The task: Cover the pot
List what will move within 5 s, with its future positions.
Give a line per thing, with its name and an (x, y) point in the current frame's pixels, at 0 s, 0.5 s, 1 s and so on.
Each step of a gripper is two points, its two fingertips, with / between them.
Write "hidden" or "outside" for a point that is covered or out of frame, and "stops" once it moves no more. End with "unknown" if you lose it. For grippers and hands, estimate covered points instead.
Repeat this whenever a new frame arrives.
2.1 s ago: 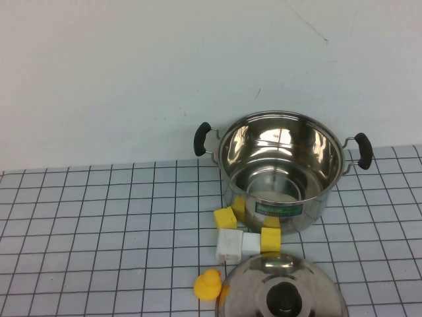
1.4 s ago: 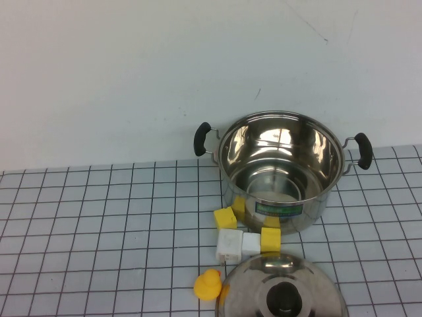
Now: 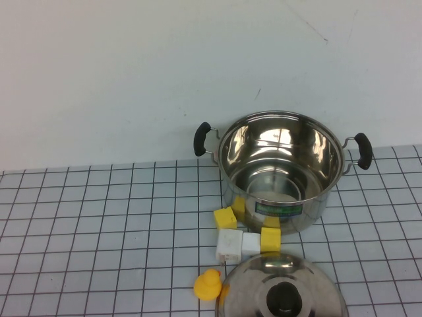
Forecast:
steel pot lid with black knob: (282, 305) (282, 305) (282, 305) (282, 305) (282, 305) (282, 305) (283, 305) (288, 306) (325, 262) (328, 239) (293, 211)
yellow block: (271, 240) (271, 240) (271, 240) (271, 240) (271, 240) (271, 240) (271, 241) (271, 241) hidden hidden (274, 256)
robot's right gripper: outside outside outside outside (359, 258)/(359, 258) (295, 298)/(301, 264) (280, 308)/(287, 276) outside/(292, 288) (309, 257)/(315, 237) (287, 219)/(296, 200) (269, 208)/(279, 187)

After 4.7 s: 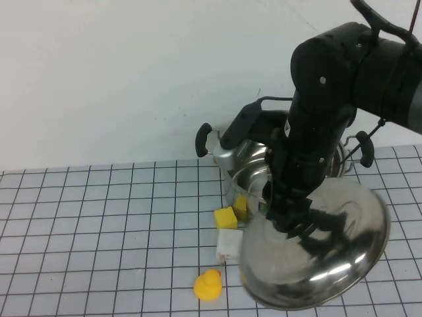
steel pot lid with black knob: (315, 243) (279, 190) (284, 154) (286, 142) (284, 146) (284, 149) stops
robot's right gripper: (278, 220)/(287, 200) (269, 176)/(280, 155) (284, 121)/(300, 106) (274, 125)/(290, 114) (278, 128)/(293, 116) (277, 134)/(293, 122) (275, 130)/(291, 118) (276, 133)/(292, 122) (274, 136)/(295, 120) (275, 139)/(296, 124) (277, 139)/(293, 126)

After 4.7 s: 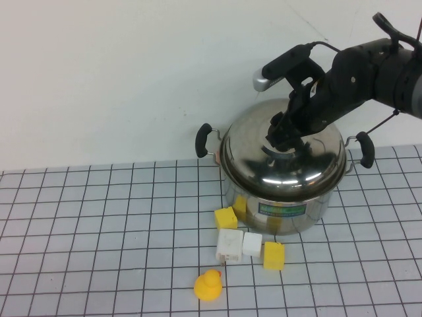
steel pot lid with black knob: (284, 149) (281, 151) (280, 150) (280, 150) (281, 155) (282, 160) stops
robot's right gripper: (275, 139)/(295, 125) (276, 138)/(292, 126) (277, 138)/(292, 126) (280, 138)/(296, 127) (279, 141)/(294, 130) (276, 135)/(296, 120) (325, 93)/(331, 89) outside outside outside outside

